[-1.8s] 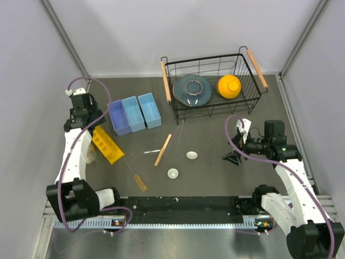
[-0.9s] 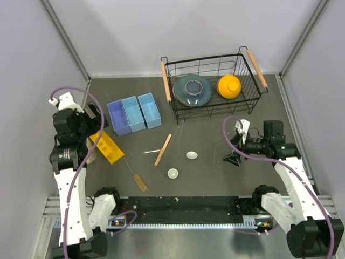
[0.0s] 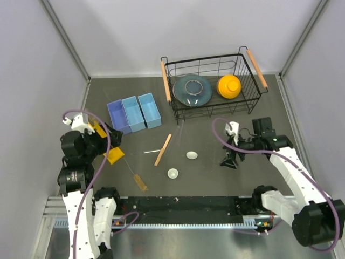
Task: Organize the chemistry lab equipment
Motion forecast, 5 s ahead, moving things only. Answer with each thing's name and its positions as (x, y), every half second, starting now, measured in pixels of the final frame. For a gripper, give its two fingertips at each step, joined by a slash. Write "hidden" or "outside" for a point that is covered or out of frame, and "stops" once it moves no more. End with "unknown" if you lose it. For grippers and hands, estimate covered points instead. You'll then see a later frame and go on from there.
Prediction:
clear glass test tube: (146, 152) (146, 152) (146, 152) (146, 152) (146, 152) (142, 148) (139, 141) (144, 139) (147, 142) (145, 145) (140, 147)
robot's left gripper: (105, 139)/(121, 132) (105, 143)/(119, 132) (78, 152)/(91, 135) (74, 156)/(87, 138) (74, 157)/(87, 139) (81, 153)/(96, 138) (93, 145)/(109, 135) (119, 141)/(129, 133) (130, 144)/(137, 137) (132, 143)/(136, 138) (134, 141)/(135, 140)
robot's right gripper: (219, 163)/(222, 148) (186, 158)/(184, 141) (155, 156)/(153, 143) (153, 154)/(152, 146) (153, 153)/(153, 150) (147, 149)/(147, 148) (146, 144)/(147, 143) (153, 142)/(153, 141) (155, 146)/(155, 144) (153, 151)/(153, 149) (153, 151)/(153, 150)

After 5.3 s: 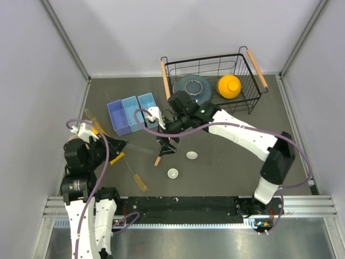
clear glass test tube: (136, 148) (105, 127) hidden hidden hidden hidden hidden hidden (97, 125) stops
robot's left gripper: (126, 142)/(127, 141) (98, 134)/(100, 133) (89, 124)/(91, 122) (91, 122)/(93, 121) (93, 123)/(95, 122) (94, 125)/(97, 123) (95, 131)/(102, 128) (86, 125)/(104, 117) (130, 135)/(143, 134) (160, 147)/(170, 148) (171, 145)/(178, 146)
robot's right gripper: (158, 156)/(156, 139) (198, 148)/(199, 129) (207, 159)/(208, 142) (206, 159)/(208, 141) (206, 159)/(208, 141) (206, 159)/(208, 141) (206, 159)/(208, 140) (208, 157)/(210, 139) (212, 152)/(216, 135) (215, 149)/(220, 133) (215, 149)/(221, 134)

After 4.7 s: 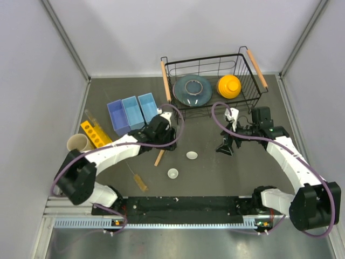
clear glass test tube: (172, 141) (172, 141) (172, 141) (172, 141) (172, 141) (172, 142) (172, 143) (174, 144) (193, 139) (207, 135) (209, 133)
robot's left gripper: (167, 145)/(176, 146) (170, 145)/(176, 147) (168, 144)/(175, 146) (166, 144)/(173, 146) (166, 146)/(172, 147) (168, 149)/(172, 150) (167, 151)/(170, 151) (169, 153)/(172, 154) (188, 152)/(190, 152) (206, 145)/(208, 146) (210, 143)/(212, 143)
robot's right gripper: (215, 149)/(221, 134) (215, 149)/(221, 134) (215, 149)/(220, 135) (215, 149)/(221, 135) (215, 149)/(221, 135) (216, 149)/(221, 134) (215, 150)/(220, 135) (215, 150)/(219, 135) (210, 150)/(212, 138) (206, 135)/(212, 132) (205, 135)/(207, 135)

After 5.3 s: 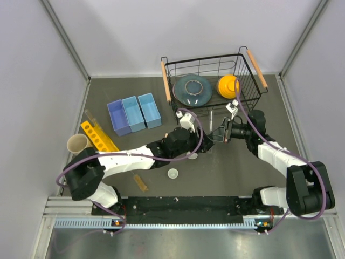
clear glass test tube: (211, 132) (206, 135) (205, 144) (205, 147) (205, 148) (205, 149) (204, 150) (193, 151) (174, 154) (153, 153) (146, 153)
robot's left gripper: (206, 142)/(214, 143) (184, 128)/(198, 128) (195, 131)/(207, 131) (198, 134)/(205, 135) (201, 137)/(204, 137) (201, 138)/(204, 139) (201, 140)/(203, 140) (191, 141)/(194, 141) (169, 144)/(172, 145) (148, 147)/(151, 147) (141, 148)/(144, 148)
robot's right gripper: (205, 137)/(205, 137) (201, 142)/(202, 141) (200, 151)/(200, 150) (200, 153)/(200, 151) (201, 154)/(201, 152) (201, 156)/(201, 154) (201, 158)/(200, 151) (205, 165)/(202, 150) (213, 157)/(214, 141) (218, 152)/(221, 138) (218, 152)/(222, 138)

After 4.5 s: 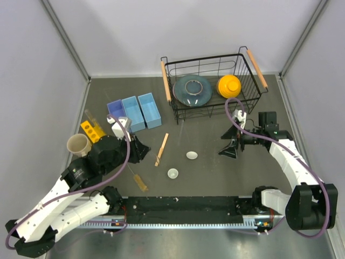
robot's left gripper: (147, 147)/(150, 148) (141, 148)/(144, 148) (135, 146)/(138, 146) (119, 134)/(122, 134) (101, 127)/(105, 126) (98, 125)/(102, 124) (99, 125)/(103, 124) (98, 123)/(101, 122) (100, 129)/(104, 128) (96, 133)/(109, 129) (98, 134)/(117, 128)

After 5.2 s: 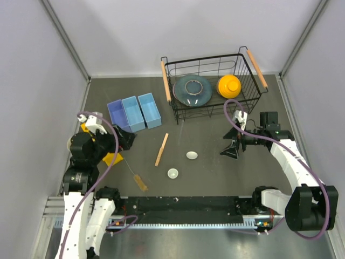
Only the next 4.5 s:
slim glass test tube: (181, 133) (181, 133) (181, 133) hidden hidden hidden hidden (198, 139) (207, 136) (211, 132)
robot's left gripper: (121, 136)/(136, 133) (155, 147)/(168, 147) (171, 141)/(183, 141) (178, 141)/(184, 141) (177, 142)/(180, 143) (180, 146)/(182, 146) (184, 146)/(186, 147) (193, 152)/(195, 152) (203, 151)/(205, 151) (206, 148)/(208, 148)
robot's right gripper: (219, 152)/(223, 137) (220, 152)/(224, 137) (220, 151)/(224, 137) (220, 151)/(224, 137) (220, 151)/(224, 137) (219, 151)/(223, 137) (219, 152)/(222, 137) (217, 149)/(218, 137) (215, 142)/(217, 134) (214, 131)/(217, 128)

